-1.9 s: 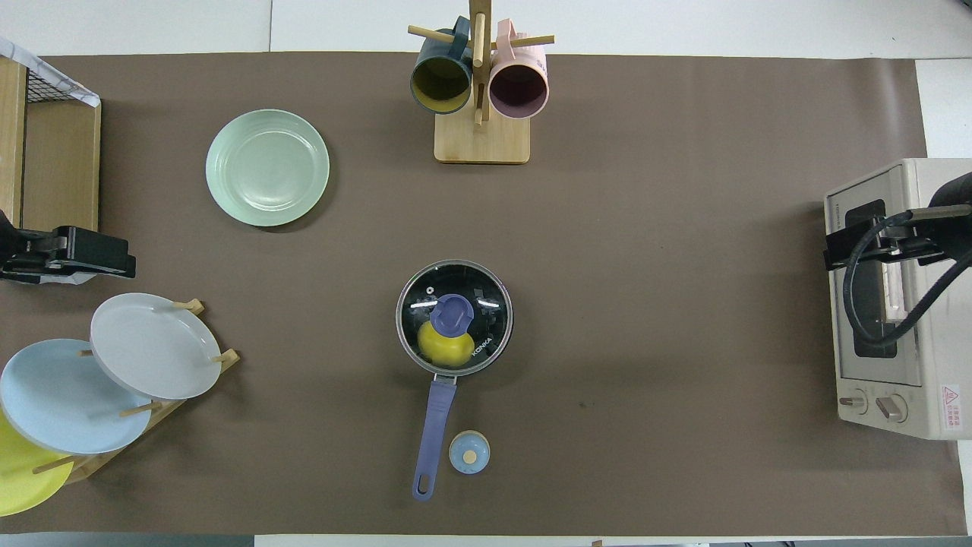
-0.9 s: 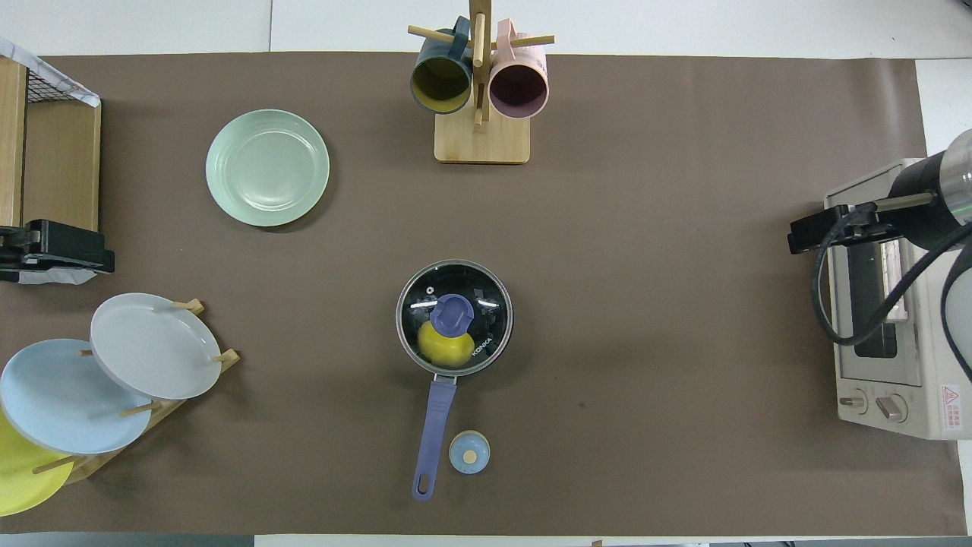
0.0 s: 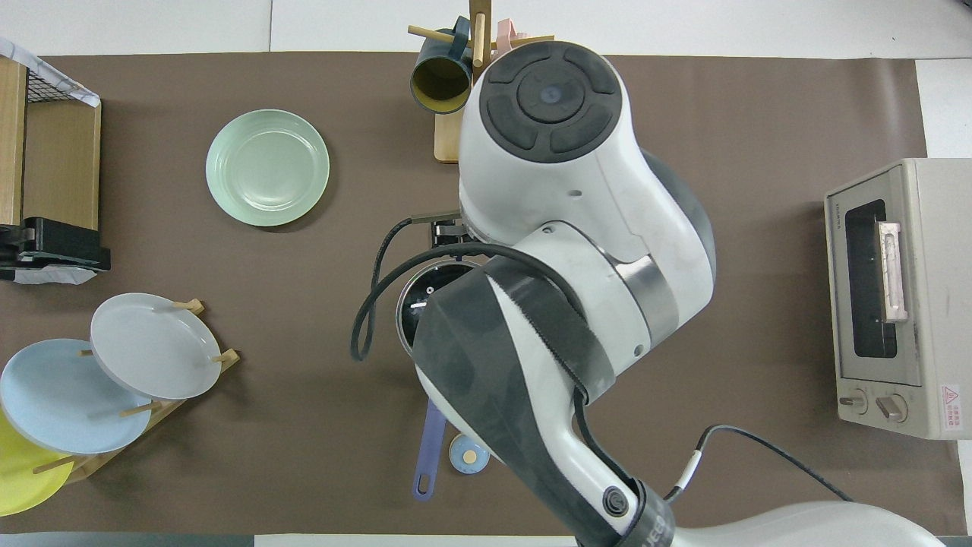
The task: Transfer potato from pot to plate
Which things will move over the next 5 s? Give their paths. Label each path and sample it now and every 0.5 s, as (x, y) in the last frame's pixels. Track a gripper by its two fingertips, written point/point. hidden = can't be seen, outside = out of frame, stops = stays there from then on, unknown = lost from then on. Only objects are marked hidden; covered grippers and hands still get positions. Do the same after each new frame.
glass lid with blue knob: (454, 318) (454, 318) (454, 318) hidden (454, 318) (455, 315) hidden (511, 261) (615, 222) (700, 208) (724, 221)
robot's left gripper: (100, 258)/(9, 268) (96, 257)/(5, 268) (94, 257)/(3, 268) (70, 253)/outside (69, 249)/outside (78, 237)/outside (113, 251)/(23, 270) (246, 240)/(167, 260) (415, 268)/(348, 292) (455, 271)/(402, 299) (462, 278)/(413, 309)
robot's right gripper: (540, 245)/(465, 250) (478, 276)/(411, 284) (483, 300)/(422, 313) (484, 305)/(424, 318) (475, 314)/(425, 326) (474, 312)/(433, 321) (482, 287)/(438, 295) (544, 247)/(499, 259) (641, 207)/(598, 222) (729, 194)/(692, 212) (753, 210)/(717, 226)

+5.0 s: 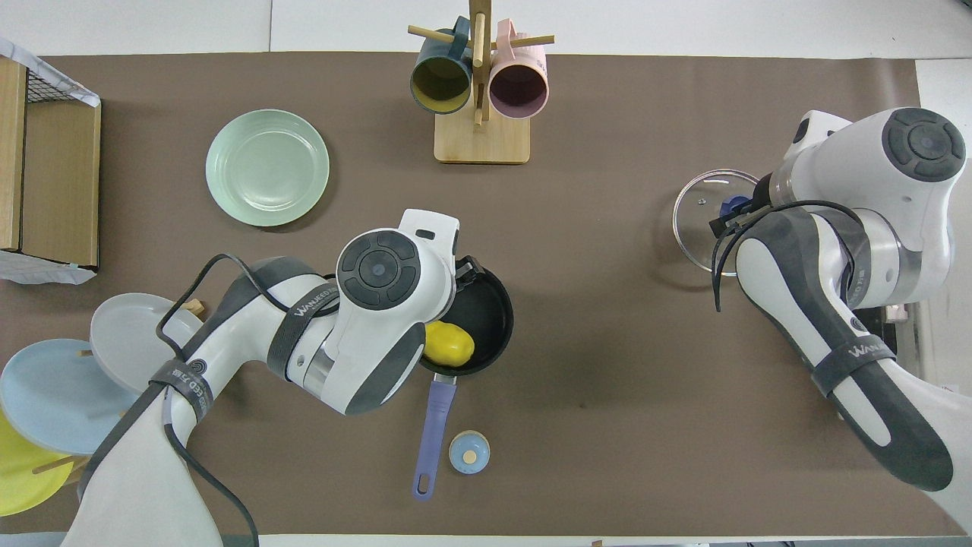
yellow potato: (445, 343) (445, 343) (448, 345) (457, 348) (460, 348) stops
robot's left gripper: (462, 280)/(414, 311) (470, 291)/(423, 322) (475, 304)/(429, 334) (478, 306)/(433, 338) (482, 306)/(434, 333) (482, 308)/(432, 328) (478, 312)/(435, 328) (459, 313)/(442, 319) (471, 313)/(425, 328) (477, 319)/(425, 338) (482, 326)/(437, 346)
robot's right gripper: (754, 210)/(719, 227) (758, 221)/(724, 236) (759, 222)/(719, 240) (763, 212)/(713, 233) (792, 209)/(732, 228) (842, 240)/(768, 255) (859, 261)/(782, 275) (862, 261)/(785, 273) (859, 261)/(782, 274) (871, 261)/(794, 272) (870, 259)/(793, 270)

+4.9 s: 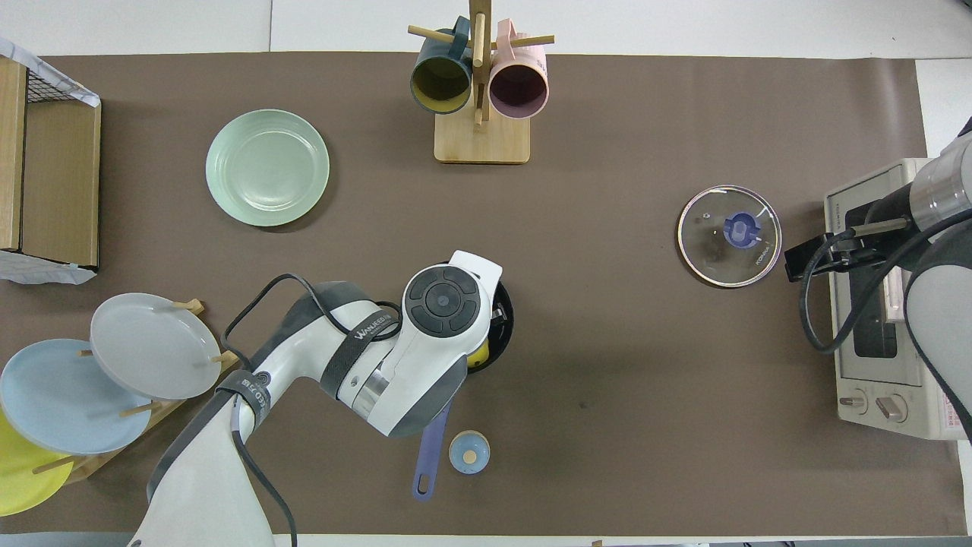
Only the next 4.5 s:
yellow potato: (465, 346) (462, 344) (427, 293) (307, 211) (268, 172) (277, 183) (284, 186) stops
robot's left gripper: (483, 324)/(432, 345) (475, 326)/(440, 341) (450, 277)/(412, 298) (315, 184)/(276, 205) (281, 156)/(246, 168) (292, 165)/(256, 176) (279, 160)/(224, 174) (218, 132)/(150, 150) (146, 183)/(64, 194) (164, 249)/(83, 259)

